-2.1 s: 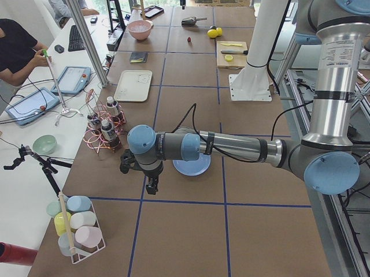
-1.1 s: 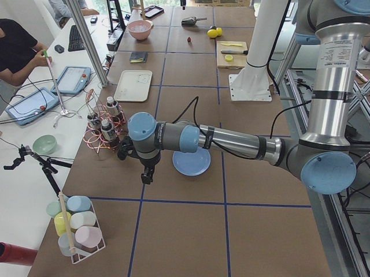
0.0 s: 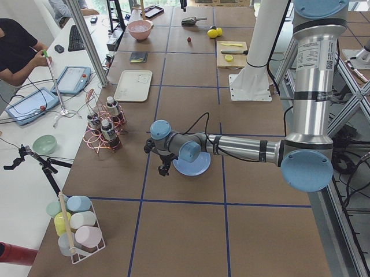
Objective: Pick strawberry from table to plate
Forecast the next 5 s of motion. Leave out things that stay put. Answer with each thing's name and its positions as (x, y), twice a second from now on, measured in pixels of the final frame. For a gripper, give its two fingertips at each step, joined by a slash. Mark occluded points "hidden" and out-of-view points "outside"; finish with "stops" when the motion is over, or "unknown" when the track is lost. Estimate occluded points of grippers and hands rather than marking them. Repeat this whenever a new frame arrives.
blue plate: (191, 161) (192, 160) (192, 159) (192, 156) (191, 140) (188, 107) (188, 98) (188, 88) (187, 83) stops
robot's left gripper: (167, 174)/(176, 160) (175, 177)/(184, 164) (179, 181)/(187, 169) (182, 176)/(185, 172) (184, 156)/(185, 154) (182, 117)/(182, 116) (188, 95)/(188, 94) (187, 95)/(187, 94) (187, 94)/(187, 93) (188, 95)/(188, 91) (188, 93)/(188, 84)
robot's right gripper: (185, 13)/(182, 10) (185, 14)/(182, 11) (185, 14)/(182, 11) (185, 15)/(182, 12) (185, 16)/(183, 13) (185, 16)/(183, 13) (185, 17)/(183, 14) (185, 17)/(183, 14) (185, 18)/(183, 15) (186, 22)/(184, 18) (185, 34)/(184, 29)

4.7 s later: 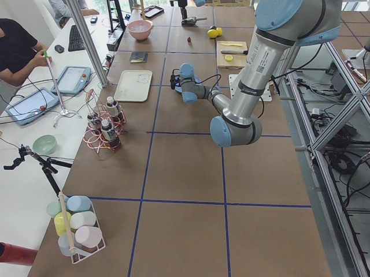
red strawberry: (189, 40) (189, 40) (189, 40) (189, 40) (189, 48) (189, 55) hidden hidden hidden hidden hidden
robot's left gripper: (188, 94)/(188, 88) (188, 92)/(189, 83) (189, 92)/(189, 83) (190, 91)/(190, 81) (190, 90)/(190, 81) (189, 92)/(189, 82) (184, 100)/(185, 89) stops
robot's right gripper: (186, 25)/(184, 21) (186, 37)/(185, 32) (189, 41)/(188, 36) (190, 43)/(189, 38) (189, 42)/(188, 41) (187, 53)/(187, 52) (191, 75)/(192, 73) (188, 85)/(189, 82) (188, 85)/(189, 83) stops

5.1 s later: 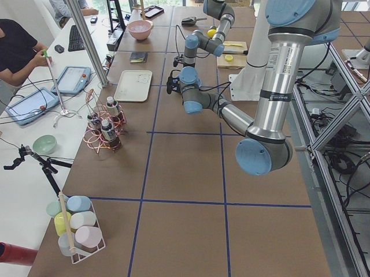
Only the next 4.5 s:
robot's left gripper: (185, 102)/(186, 91) (184, 103)/(186, 91) (184, 105)/(185, 94) (183, 121)/(186, 107) (178, 145)/(185, 131) (174, 166)/(181, 151) (164, 179)/(172, 162) (165, 188)/(172, 169) (169, 194)/(175, 175) (167, 199)/(173, 179)
robot's right gripper: (186, 88)/(188, 82) (183, 77)/(186, 70) (184, 51)/(185, 45) (182, 27)/(181, 22) (181, 14)/(180, 9) (181, 10)/(181, 5) (181, 9)/(180, 4) (182, 9)/(181, 4) (183, 8)/(182, 3) (184, 6)/(182, 1)

